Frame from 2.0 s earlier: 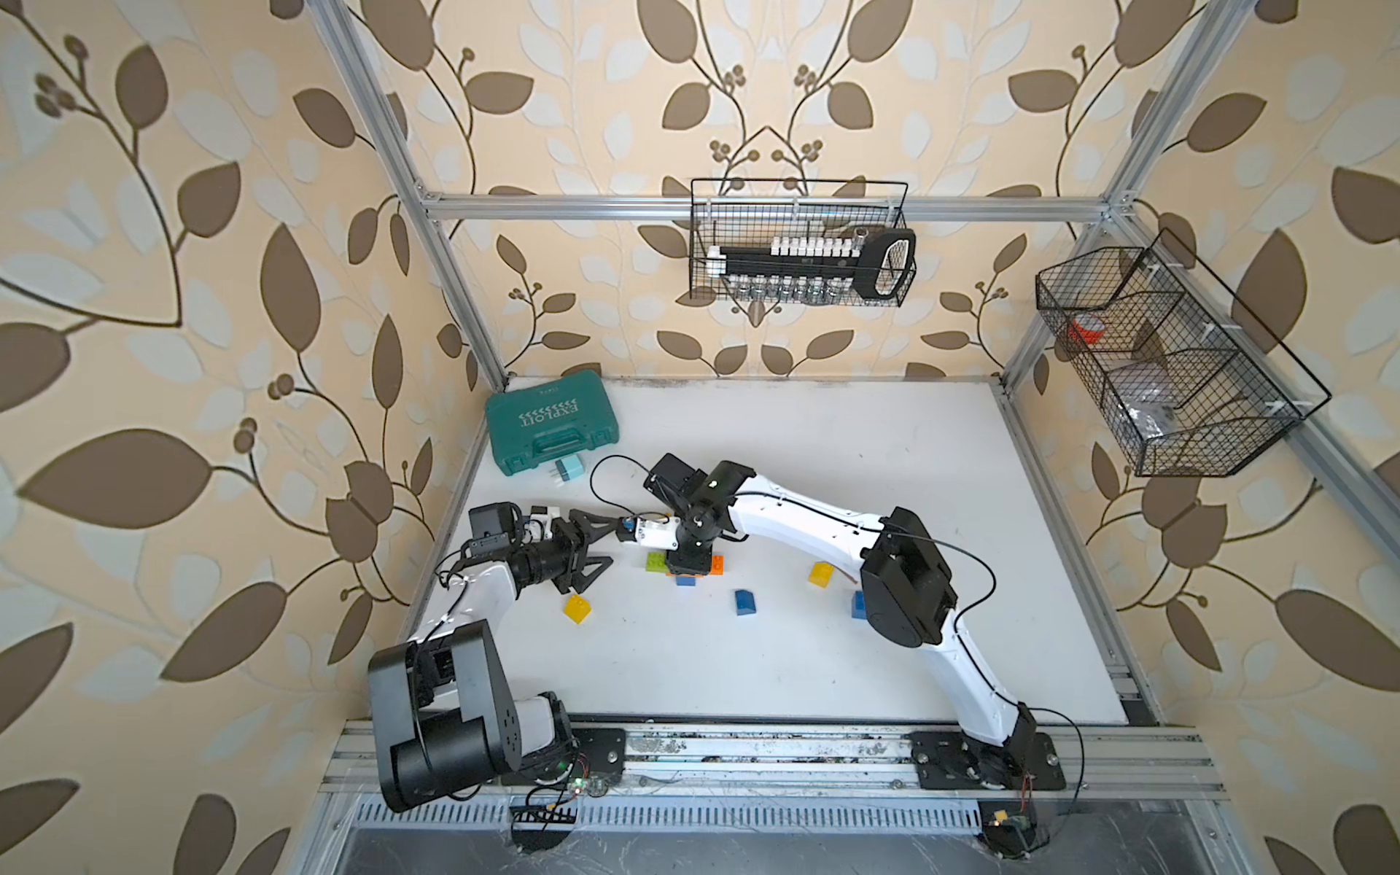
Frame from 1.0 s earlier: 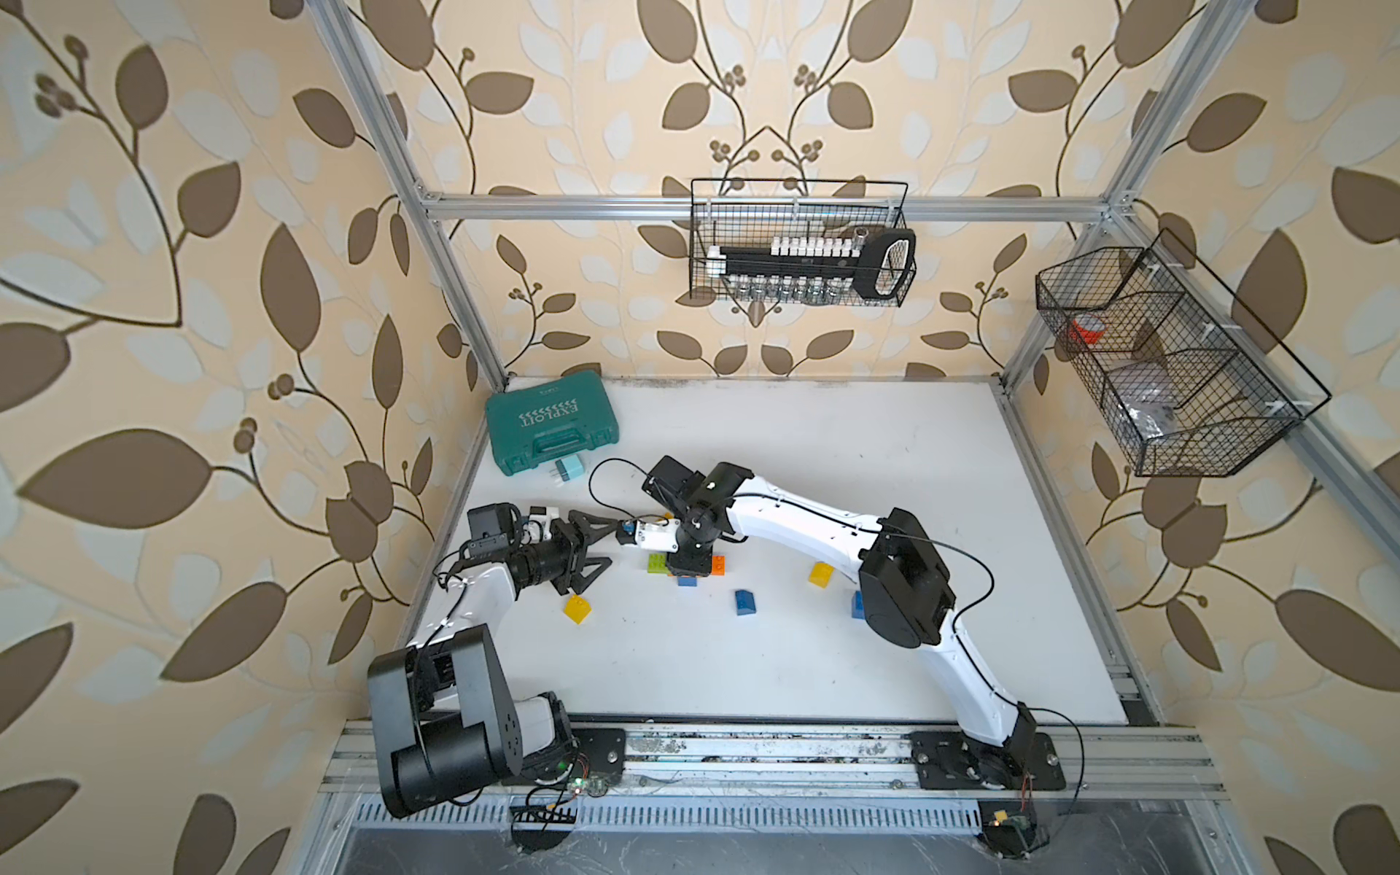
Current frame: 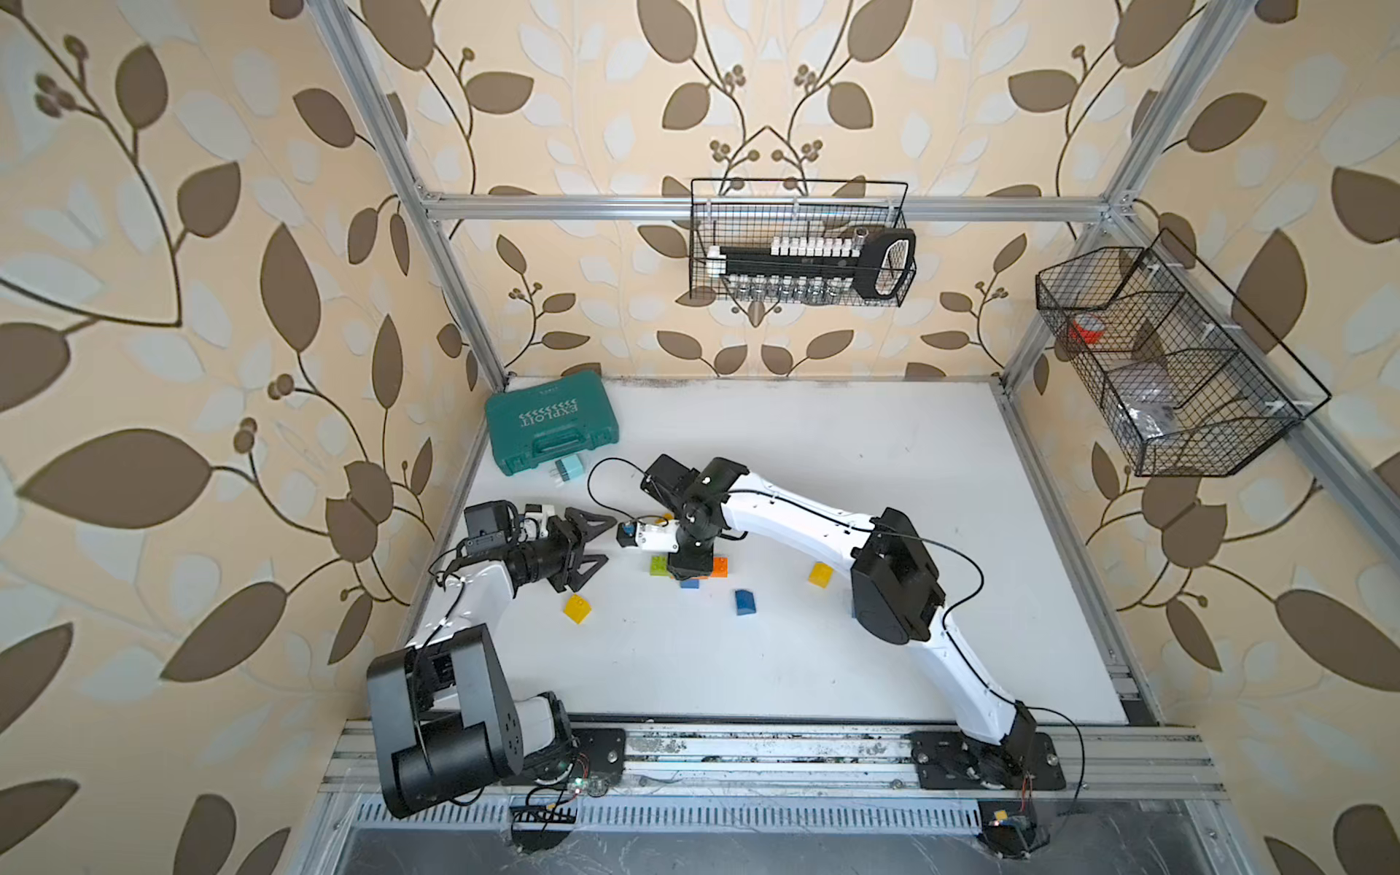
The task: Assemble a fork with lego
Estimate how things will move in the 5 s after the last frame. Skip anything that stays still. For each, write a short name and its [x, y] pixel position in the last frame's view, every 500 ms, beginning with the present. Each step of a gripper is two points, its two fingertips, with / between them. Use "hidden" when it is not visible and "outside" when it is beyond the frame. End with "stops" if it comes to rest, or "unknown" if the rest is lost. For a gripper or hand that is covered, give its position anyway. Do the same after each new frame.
yellow lego brick: [667, 527] [667, 527] [667, 527] hidden [667, 525] [674, 520] [685, 516] [686, 560] [691, 562] [692, 559] [696, 550]
robot's left gripper: [606, 556]/[614, 521] [606, 557]/[614, 521] [604, 553]/[613, 517] [604, 553]/[612, 517] [604, 553]/[613, 518] [606, 559]/[615, 525] [637, 578]/[646, 555] [650, 584]/[660, 562] [658, 585]/[668, 564] stops
robot's right gripper: [679, 577]/[681, 557] [679, 592]/[681, 560] [666, 522]/[680, 490] [655, 527]/[678, 498] [660, 529]/[673, 514] [676, 521]/[685, 509] [685, 522]/[688, 507] [688, 569]/[688, 553] [692, 572]/[692, 555] [694, 566]/[694, 551] [694, 558]/[695, 542]

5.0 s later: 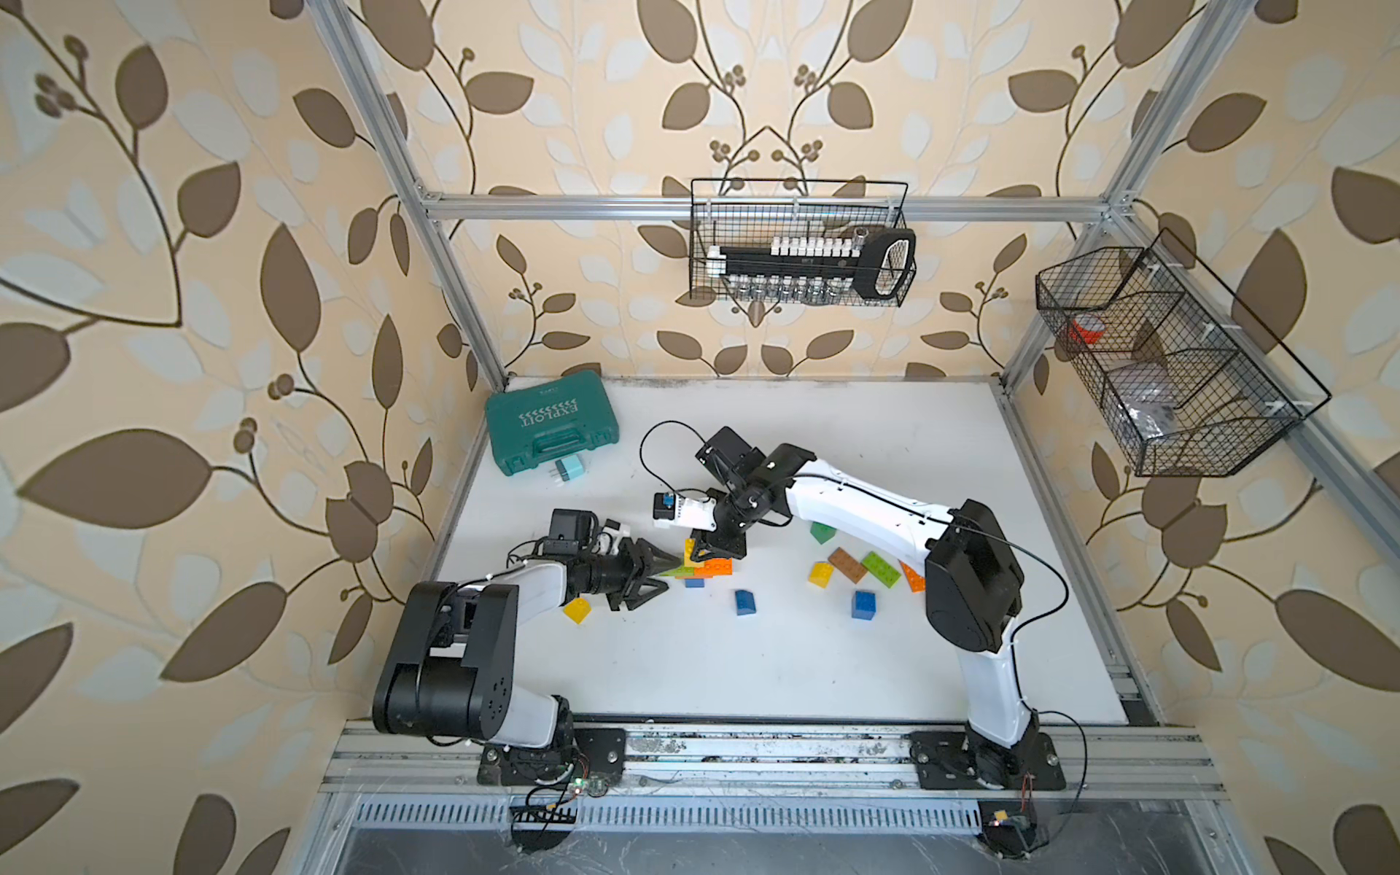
robot's left gripper: [666, 585]/[678, 563] [670, 582]/[680, 562] [669, 581]/[680, 559] [666, 581]/[678, 560] [666, 581]/[678, 562] [664, 581]/[677, 559] [651, 573]/[665, 551] [639, 570]/[652, 545] [626, 561]/[638, 535] stops

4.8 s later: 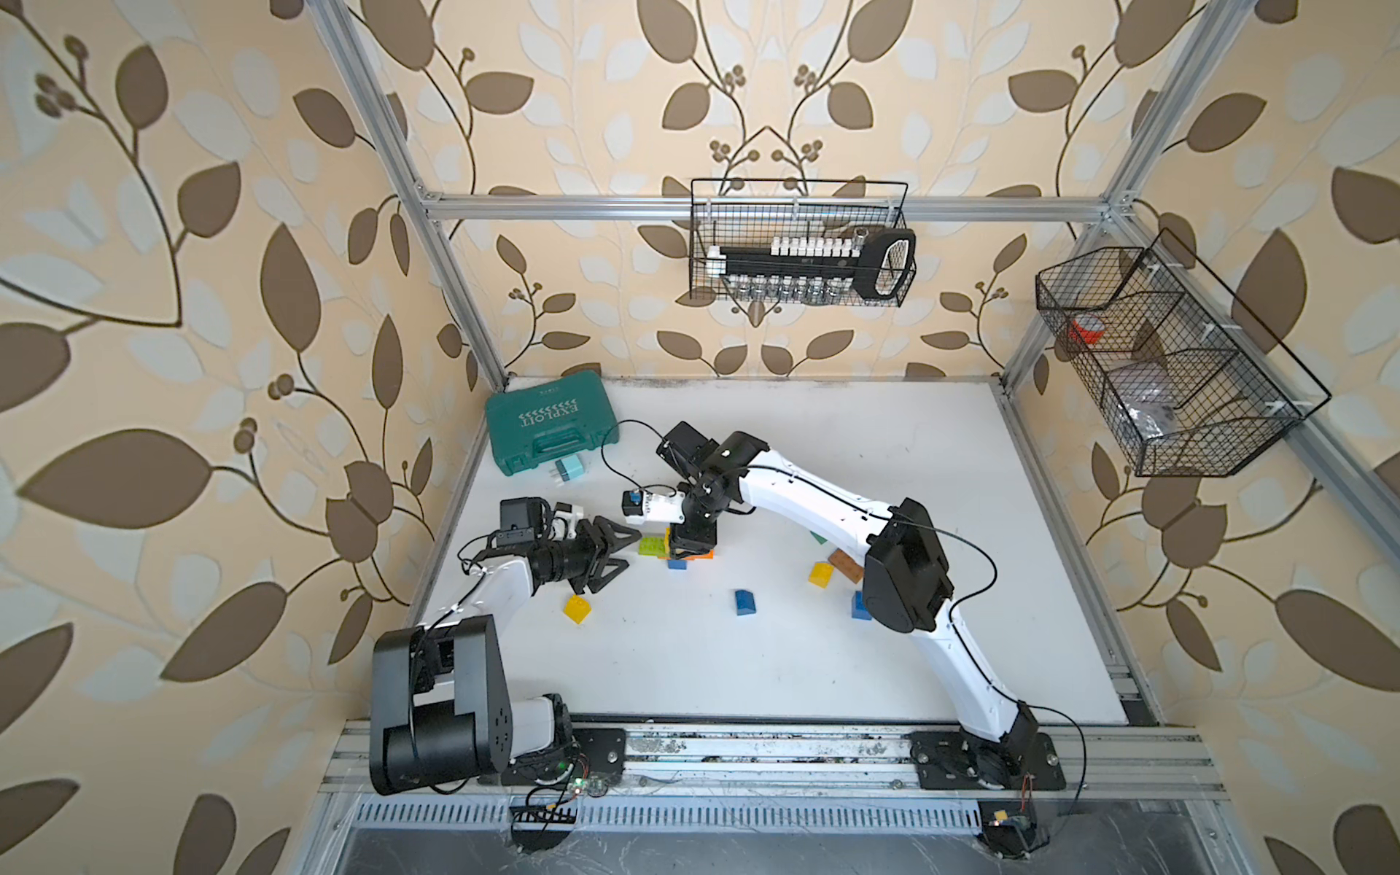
blue lego brick: [746, 602] [746, 602] [746, 602] [746, 602] [744, 593] [741, 582] [735, 567] [724, 553] [714, 541] stops
robot's left gripper: [627, 562]/[639, 535] [630, 565]/[645, 532] [639, 576]/[657, 543] [639, 576]/[657, 542] [639, 575]/[657, 541] [650, 573]/[670, 539] [656, 565]/[673, 535] stops
robot's right gripper: [674, 556]/[675, 528] [718, 558]/[720, 526] [745, 602]/[745, 568] [742, 616]/[741, 584] [744, 612]/[744, 594] [745, 601]/[745, 585] [733, 577]/[734, 560] [712, 546]/[714, 529] stops

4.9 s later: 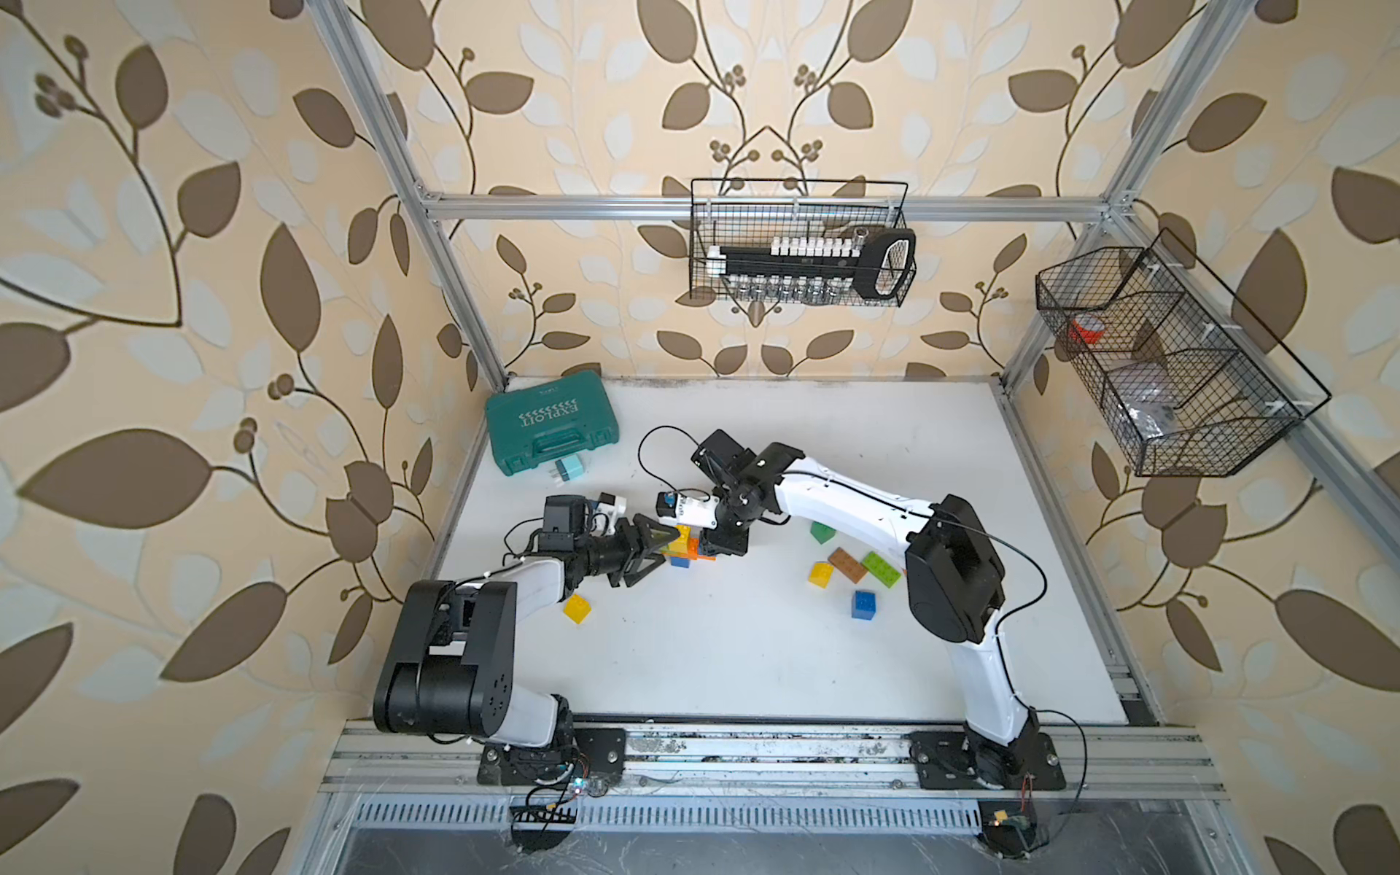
robot's right gripper: [706, 552]/[708, 536] [706, 551]/[709, 535] [707, 552]/[709, 536] [709, 553]/[712, 538] [708, 553]/[711, 539] [710, 553]/[711, 538] [709, 554]/[712, 537] [709, 554]/[712, 538] [708, 559]/[713, 539] [701, 562]/[707, 534] [721, 528]/[742, 507]

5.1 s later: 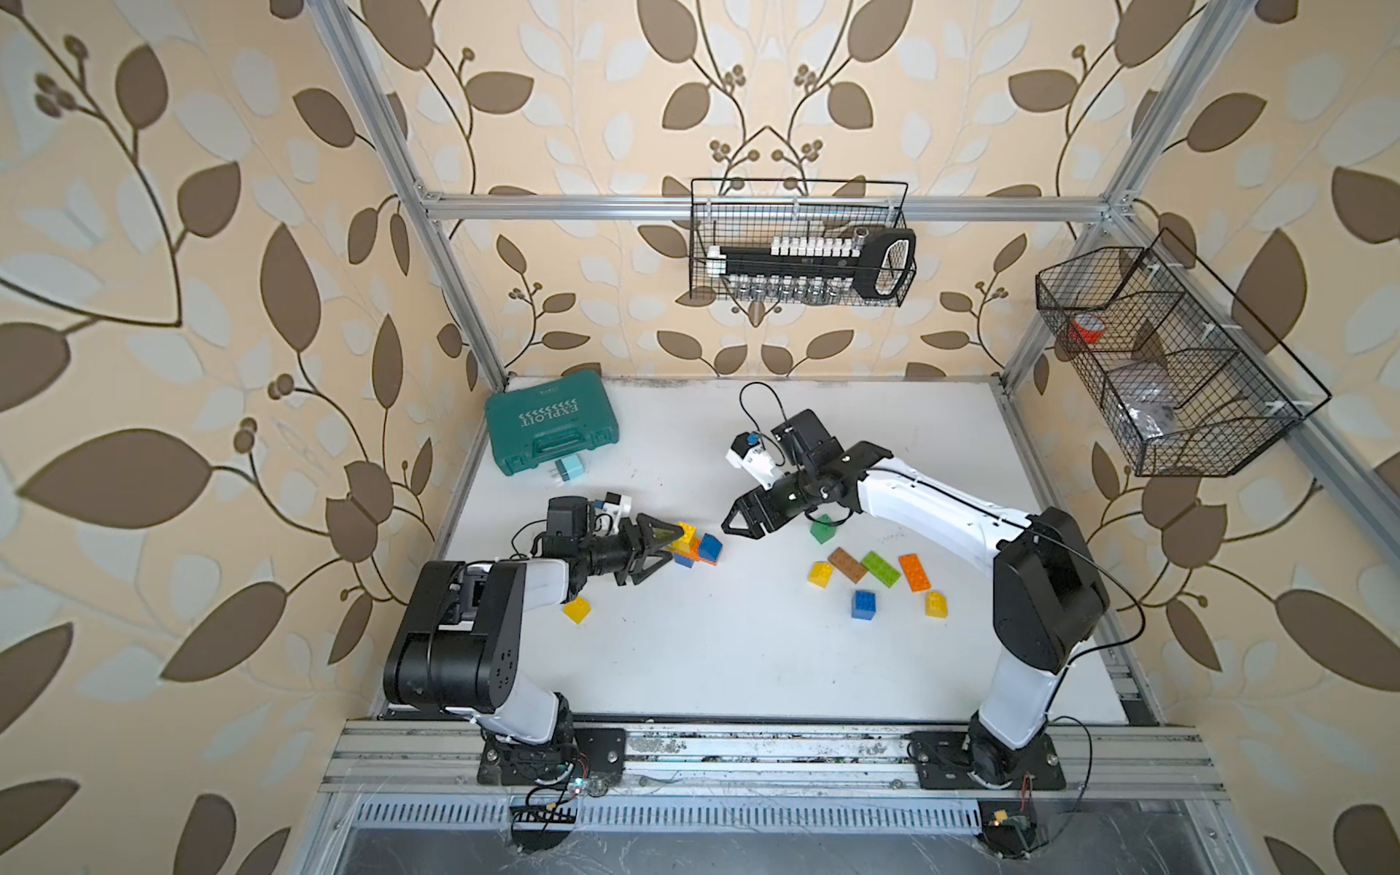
robot's right gripper: [724, 528]/[749, 513] [724, 552]/[756, 565] [704, 526]/[729, 551] [706, 535]/[728, 562] [699, 541]/[714, 566] [702, 540]/[710, 557] [703, 535]/[716, 561] [710, 532]/[726, 557] [717, 527]/[735, 546] stops

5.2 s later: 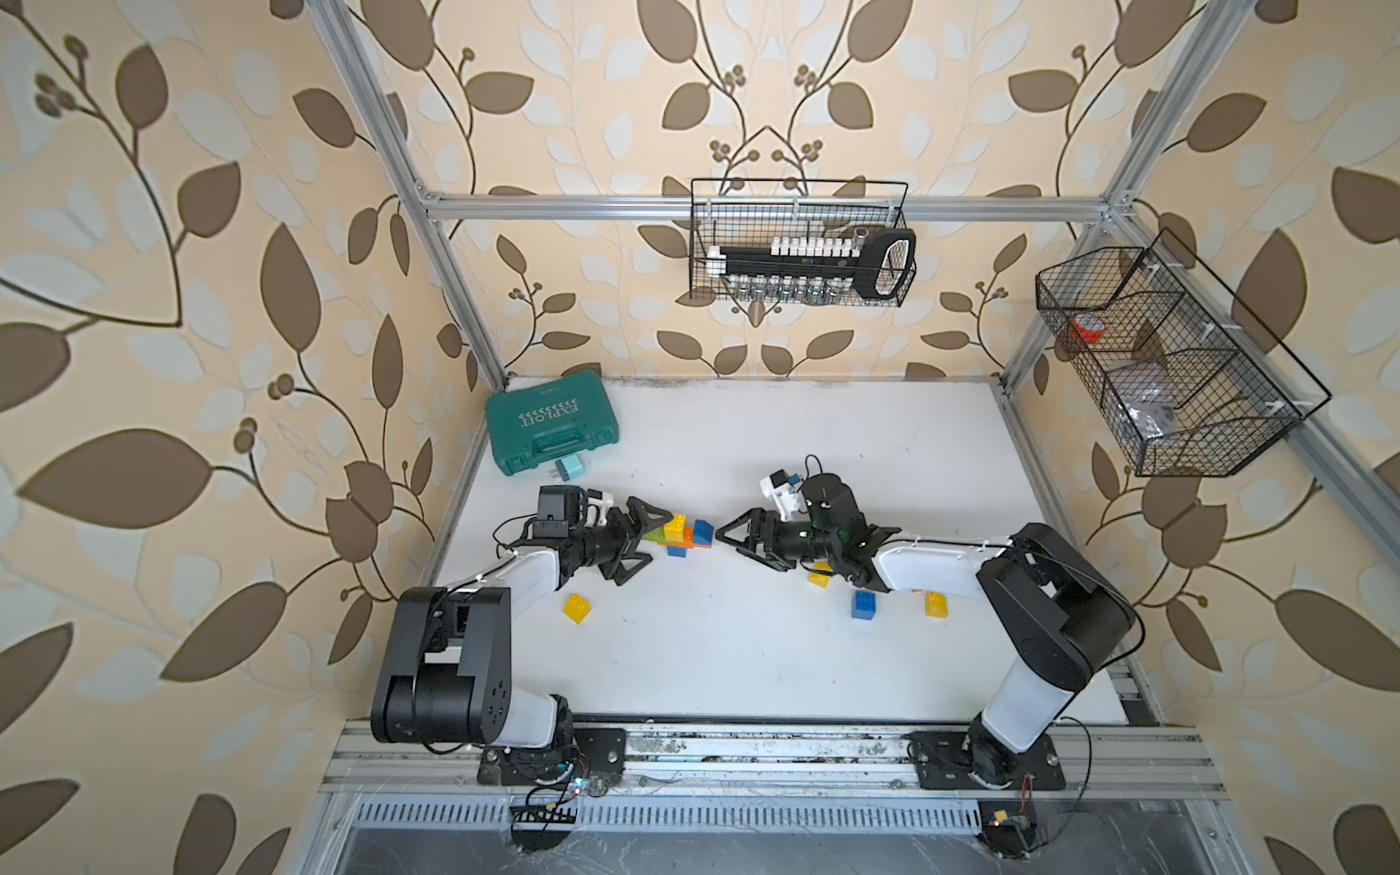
robot's left gripper: [650, 556]/[669, 517] [580, 546]/[612, 504] [542, 572]/[581, 547] [569, 548]/[603, 555] [559, 588]/[593, 610] [570, 611]/[587, 625] [573, 600]/[591, 615] [576, 606]/[593, 619] [578, 612]/[590, 621] [586, 570]/[597, 580] [604, 553]/[614, 566]
robot's right gripper: [718, 535]/[739, 549] [711, 540]/[734, 530] [722, 562]/[740, 536] [739, 569]/[755, 543] [746, 577]/[759, 551] [747, 582]/[760, 556] [745, 587]/[758, 563] [745, 589]/[758, 566] [744, 590]/[758, 567] [749, 570]/[773, 557] [733, 554]/[758, 555]

